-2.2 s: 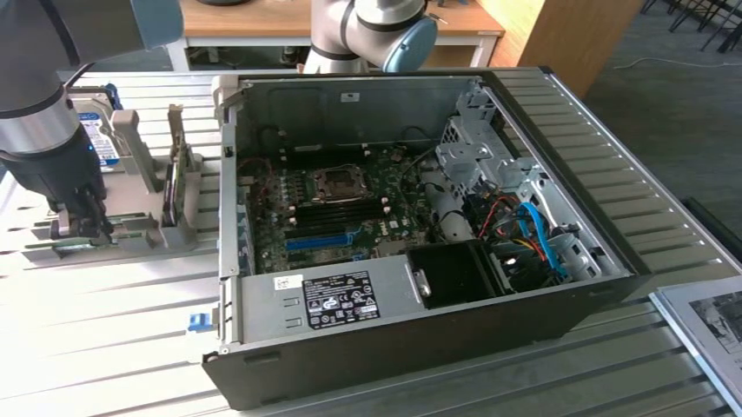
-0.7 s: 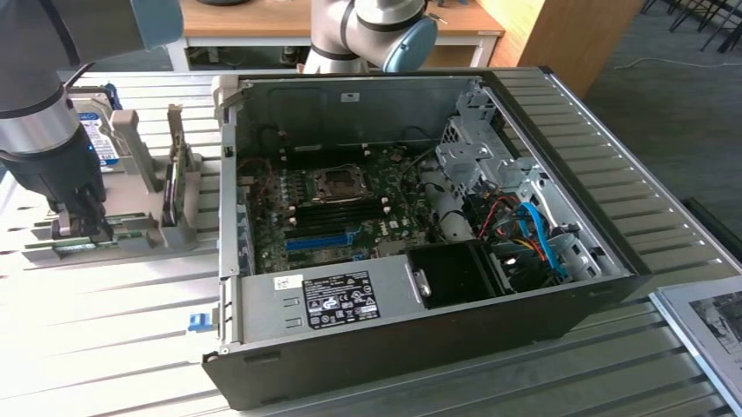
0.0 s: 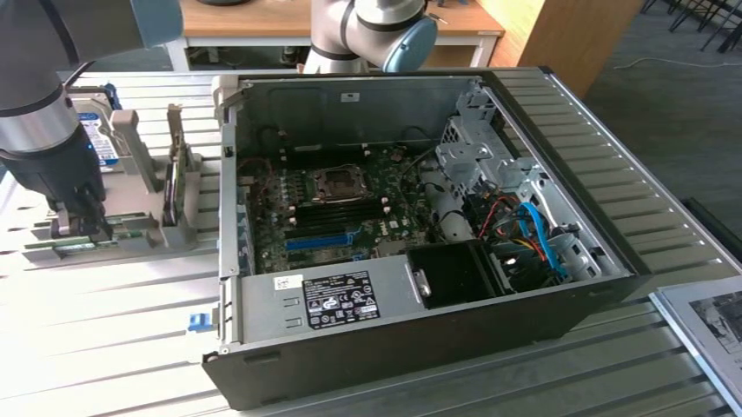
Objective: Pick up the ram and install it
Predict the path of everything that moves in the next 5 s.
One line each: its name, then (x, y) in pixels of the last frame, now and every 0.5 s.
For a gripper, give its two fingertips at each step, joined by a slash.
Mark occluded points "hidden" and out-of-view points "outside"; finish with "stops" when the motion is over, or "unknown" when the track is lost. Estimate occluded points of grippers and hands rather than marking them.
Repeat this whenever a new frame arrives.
green RAM stick: (85, 240) (82, 238) (80, 235) (76, 231) (73, 227) (71, 225) (69, 222) (66, 219) (63, 216) (61, 212) (59, 208)
black robot gripper: (100, 239)/(101, 234) (98, 236)/(99, 231) (96, 232)/(97, 228) (93, 228)/(94, 224) (90, 225)/(92, 220) (88, 222)/(89, 218) (86, 219)/(87, 215) (83, 216)/(84, 211) (82, 213)/(83, 208) (79, 208)/(80, 204) (76, 204)/(77, 200)

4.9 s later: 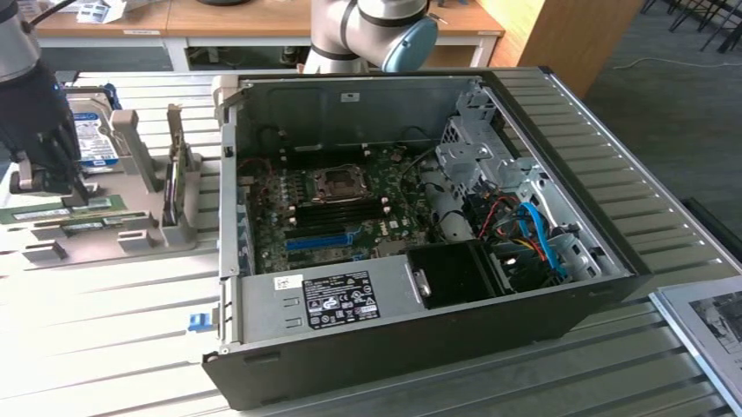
green RAM stick: (59, 208) (56, 204) (53, 199) (49, 194) (47, 189) (44, 184) (40, 177) (33, 166) (28, 158) (25, 153) (22, 147)
black robot gripper: (77, 205)/(78, 200) (74, 200)/(75, 196) (70, 195)/(71, 190) (67, 189)/(68, 184) (63, 184)/(64, 180) (59, 179)/(61, 174) (54, 173)/(56, 168) (46, 161)/(48, 156) (41, 153)/(43, 149) (37, 148)/(40, 144) (33, 142)/(36, 138)

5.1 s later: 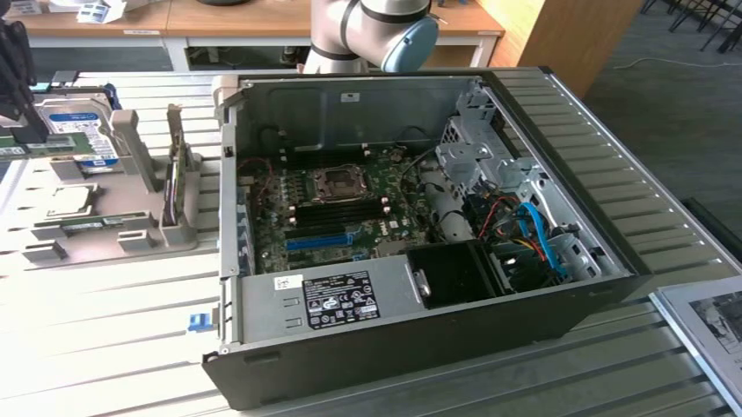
green RAM stick: (21, 146) (17, 141) (14, 136) (12, 133) (10, 130) (8, 126) (6, 123) (11, 123) (18, 122) (28, 122) (37, 122)
black robot gripper: (32, 141)/(35, 137) (29, 136)/(31, 131) (26, 131)/(28, 126) (24, 127)/(26, 123) (22, 124)/(24, 119) (19, 120)/(22, 116) (17, 117)/(20, 112) (25, 117)/(27, 112) (33, 117)/(35, 112) (43, 116)/(45, 111) (55, 116)/(57, 111)

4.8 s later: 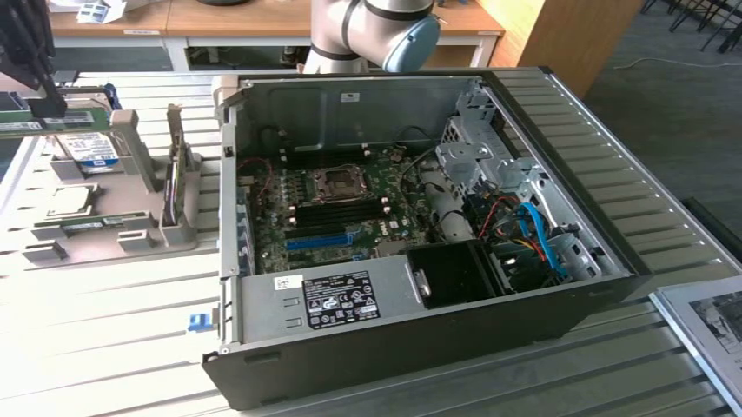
green RAM stick: (34, 122) (43, 122) (53, 122) (63, 121) (73, 120) (82, 120) (93, 120) (104, 119) (116, 118) (129, 118) (142, 118)
black robot gripper: (50, 116)/(52, 111) (61, 116)/(63, 111) (72, 115)/(74, 110) (83, 115)/(85, 110) (93, 114)/(96, 110) (104, 113)/(107, 109) (116, 113)/(118, 108) (128, 112)/(130, 107) (140, 111)/(141, 107) (153, 111)/(154, 107) (165, 111)/(166, 106)

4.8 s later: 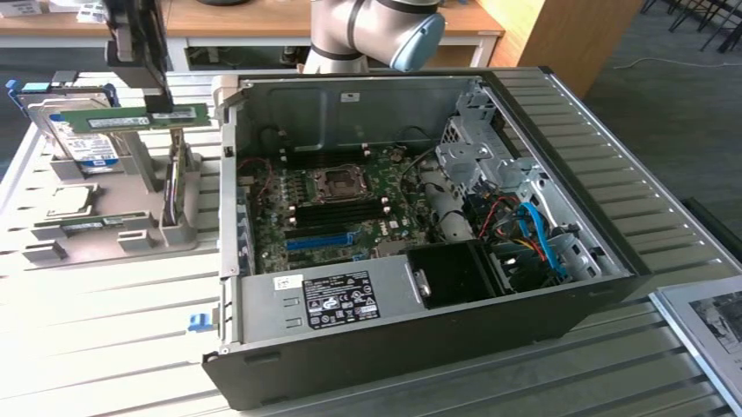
green RAM stick: (137, 118) (150, 118) (163, 117) (175, 116) (187, 116) (199, 116) (211, 115) (223, 115) (235, 115) (247, 114) (259, 114)
black robot gripper: (160, 111)/(161, 107) (173, 111)/(174, 106) (186, 110)/(187, 106) (199, 110)/(200, 105) (211, 109)/(212, 104) (223, 109)/(224, 104) (234, 108)/(235, 103) (247, 107)/(247, 103) (260, 107)/(260, 102) (271, 107)/(271, 102) (282, 107)/(282, 102)

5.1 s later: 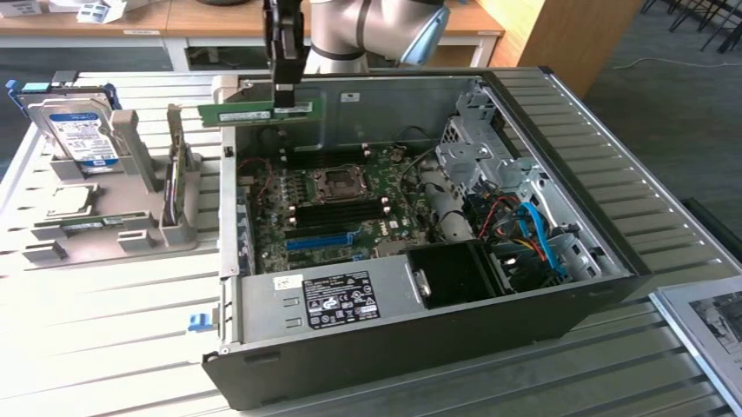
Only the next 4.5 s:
green RAM stick: (261, 114) (272, 113) (283, 112) (295, 112) (307, 111) (319, 111) (328, 111) (335, 110) stops
black robot gripper: (284, 107)/(284, 102) (296, 106)/(296, 102) (307, 105)/(307, 101) (320, 105)/(320, 100) (331, 104)/(331, 100) (342, 104)/(342, 100) (352, 104)/(352, 99) (359, 103)/(359, 98) stops

